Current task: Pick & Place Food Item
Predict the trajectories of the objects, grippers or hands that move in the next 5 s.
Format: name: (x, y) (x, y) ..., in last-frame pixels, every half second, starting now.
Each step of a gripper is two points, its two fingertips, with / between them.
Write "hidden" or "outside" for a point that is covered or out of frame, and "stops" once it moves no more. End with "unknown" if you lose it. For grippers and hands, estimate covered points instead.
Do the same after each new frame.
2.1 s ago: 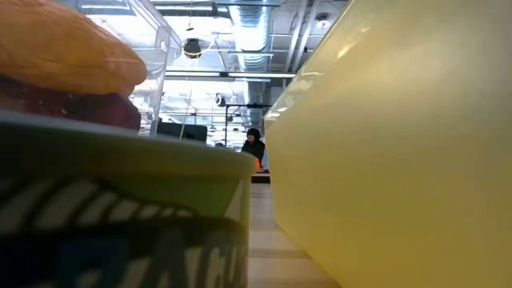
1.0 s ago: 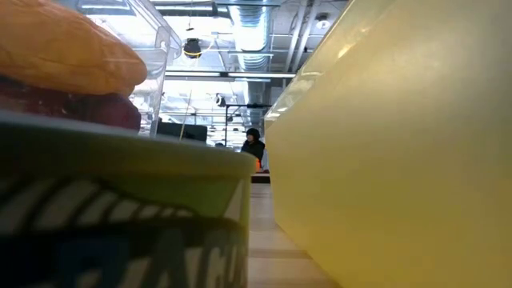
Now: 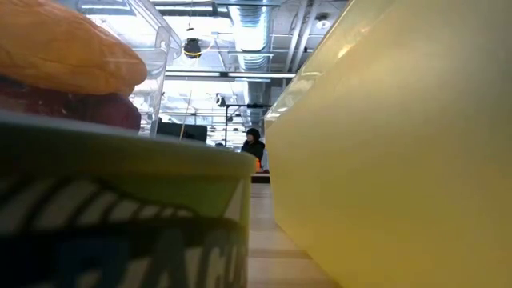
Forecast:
yellow plastic bin: (412, 148) (412, 148) (412, 148) (409, 147) (406, 146) (402, 144) stops
beige toy potato: hidden hidden hidden hidden hidden hidden hidden hidden hidden (117, 5) (120, 20)
robot's right gripper: (507, 138)/(505, 139) (466, 78)/(466, 79) (466, 88)/(460, 98) (484, 129)/(477, 138) (496, 196)/(485, 194) (455, 146)/(447, 150) (315, 15)/(319, 36) outside/(223, 11) outside outside outside

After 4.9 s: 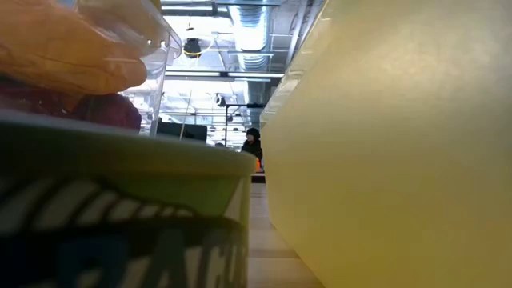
robot's right gripper: outside (225, 26)/(239, 37) (323, 126)/(317, 121) (303, 155)/(304, 149) (322, 163)/(320, 157) (329, 180)/(326, 174) (333, 167)/(333, 167) (332, 107)/(332, 107) outside outside outside

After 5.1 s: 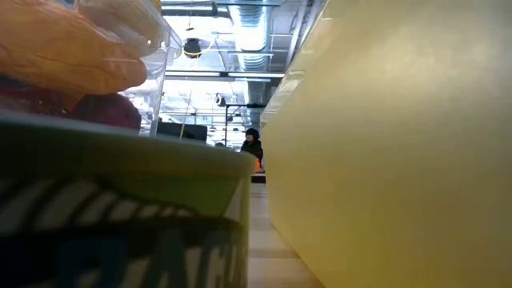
robot's left gripper: outside (154, 0)/outside (153, 3)/outside (153, 4)/outside (153, 3)/outside (153, 6)/outside stops
robot's right gripper: outside/(470, 17) outside/(335, 16) (340, 95)/(328, 95) (364, 163)/(346, 154) (306, 166)/(302, 149) (310, 119)/(303, 114) (336, 153)/(320, 147) (328, 168)/(322, 162) (324, 164)/(324, 164) (339, 124)/(339, 124) (355, 82)/(355, 82)

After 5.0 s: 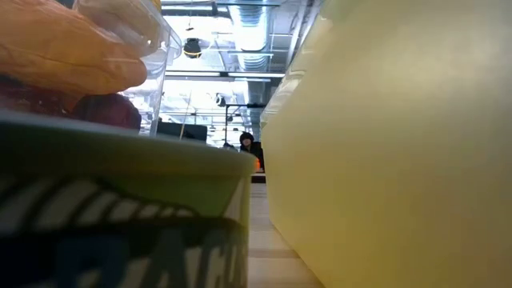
robot's right gripper: (355, 82)/(355, 82) (396, 166)/(370, 154) (368, 173)/(362, 168) (366, 153)/(366, 153) (371, 62)/(371, 62) outside outside outside outside outside outside

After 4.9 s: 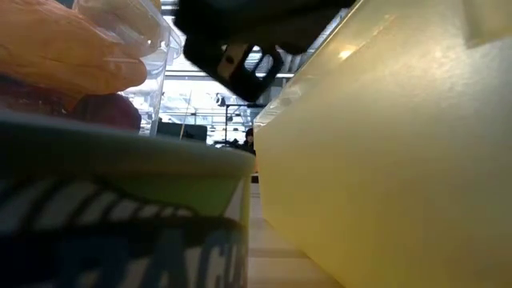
green tuna can: (88, 232) (90, 232) (116, 224) (194, 200) (227, 194) (261, 187) (261, 187) (261, 187) (262, 187) (264, 186) (272, 153)
yellow plastic bin: (409, 148) (410, 148) (418, 150) (422, 150) (425, 150) (429, 150) (429, 150) (429, 149) stops
clear plastic produce bin: (56, 100) (56, 100) (55, 100) (53, 101) (65, 107) (76, 112) stops
beige toy potato: (120, 20) (120, 20) (119, 20) (114, 27) (122, 47) (130, 68) stops
blue and red can: hidden hidden hidden (180, 180) (187, 179) (193, 178) stops
robot's left gripper: (152, 7)/outside (152, 6)/outside (152, 7)/outside (151, 7)/outside (151, 7)/outside (150, 12)/outside (150, 16)/outside stops
robot's right gripper: outside (180, 64)/(180, 65) (188, 190)/(188, 190) (237, 162)/(237, 162) (253, 160)/(253, 160) (267, 149)/(267, 149) (250, 91)/(250, 91) (222, 126)/(229, 121) (247, 160)/(249, 152) (259, 172)/(259, 169) (269, 133)/(269, 133)

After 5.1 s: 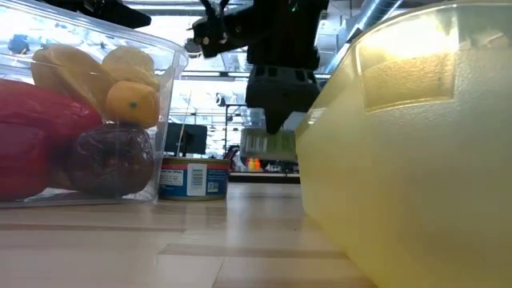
green tuna can: (274, 145) (266, 140) (263, 189) stops
clear plastic produce bin: (76, 112) (76, 112) (76, 112) (76, 112) (76, 112) (76, 112) (76, 112) (76, 112) (73, 110) (66, 105) (66, 105)
beige toy potato: (130, 70) (130, 70) (130, 70) (130, 70) (130, 70) (130, 70) (130, 70) (130, 70) (128, 66) (126, 58) (126, 58)
robot's left gripper: (149, 18)/outside (149, 18)/outside (149, 18)/outside (151, 14)/outside outside outside (263, 50)/(248, 30) (256, 78)/(257, 75) (175, 120)/(181, 121) (176, 125)/(179, 127) (218, 116)/(219, 116)
robot's right gripper: (270, 122)/(270, 122) (271, 81)/(271, 81) outside outside outside outside outside outside outside outside outside

